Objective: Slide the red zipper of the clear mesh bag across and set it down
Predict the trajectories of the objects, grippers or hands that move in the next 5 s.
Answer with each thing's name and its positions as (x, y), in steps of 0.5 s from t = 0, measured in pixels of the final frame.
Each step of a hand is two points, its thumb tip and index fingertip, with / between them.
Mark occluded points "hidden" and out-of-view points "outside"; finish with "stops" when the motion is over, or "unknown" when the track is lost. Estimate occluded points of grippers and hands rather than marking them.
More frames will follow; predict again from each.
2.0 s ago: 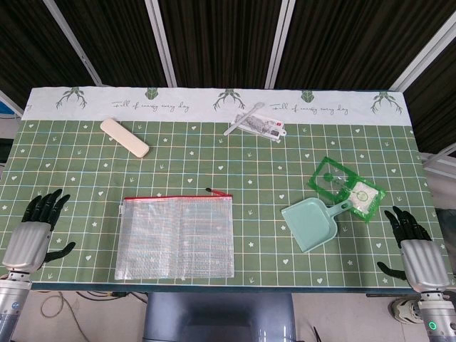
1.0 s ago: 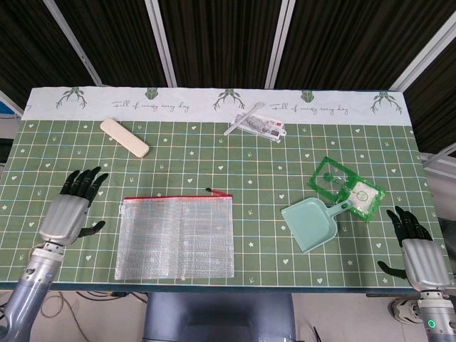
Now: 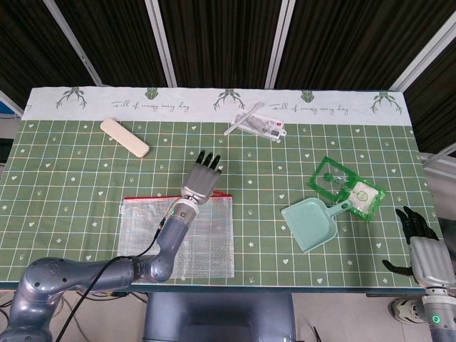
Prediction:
clear mesh bag with red zipper: (176, 237) (176, 237) (176, 237) (176, 237) (176, 237) (176, 237) (177, 234) (188, 227) (198, 222) (205, 219) (207, 217)
left robot hand: (210, 191)/(220, 172) (214, 190)/(227, 175) (216, 191)/(227, 177) (217, 191)/(225, 182) (218, 190)/(223, 185) (219, 189)/(223, 185) (224, 182)/(229, 178) (237, 175)/(242, 169) (248, 171)/(252, 166) (253, 170)/(256, 165) (252, 169)/(255, 164)
right robot hand: (383, 261)/(396, 209) (383, 260)/(398, 209) (384, 260)/(399, 209) (383, 260)/(398, 209) (383, 261)/(397, 209) (383, 261)/(397, 209) (381, 260)/(396, 209) (373, 256)/(392, 206) (345, 240)/(360, 198) (289, 219)/(298, 189) (253, 204)/(259, 183)

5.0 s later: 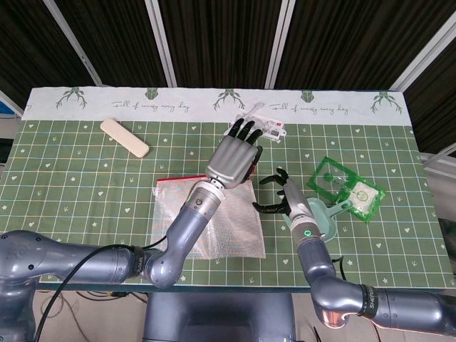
clear mesh bag with red zipper: (207, 217) (205, 217) (204, 217) (205, 217) (205, 217) (207, 218) (210, 216) (213, 213) (224, 207) (239, 194) (237, 192)
left robot hand: (252, 169)/(255, 164) (251, 166)/(254, 162) (250, 166)/(253, 162) (247, 165)/(250, 161) (243, 164)/(246, 161) (238, 166)/(241, 163) (225, 165)/(228, 162) (215, 166)/(218, 162) (213, 166)/(216, 162) (198, 161)/(201, 157) (179, 162)/(181, 159)
right robot hand: (253, 204)/(259, 183) (233, 200)/(246, 181) (232, 193)/(244, 177) (234, 188)/(243, 178) (238, 186)/(244, 182) (240, 185)/(245, 184) (240, 180)/(246, 180) (239, 173)/(245, 172) (243, 165)/(249, 165) (270, 148)/(276, 150) (284, 148)/(289, 150)

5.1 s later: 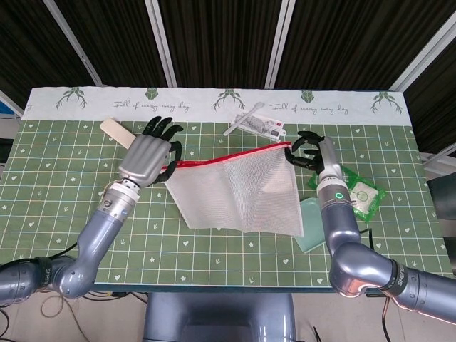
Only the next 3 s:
clear mesh bag with red zipper: (237, 192) (240, 190) (242, 189) (243, 190) (240, 204) (237, 213) (237, 213)
left robot hand: (175, 162)/(177, 159) (160, 165)/(162, 162) (150, 165)/(152, 161) (146, 167)/(149, 164) (151, 179)/(159, 151) (146, 189)/(157, 148) (100, 227)/(104, 175)
right robot hand: (286, 148)/(292, 150) (296, 148)/(302, 149) (300, 147)/(306, 149) (301, 149)/(306, 151) (288, 165)/(302, 138) (295, 184)/(317, 138) (334, 217)/(342, 164)

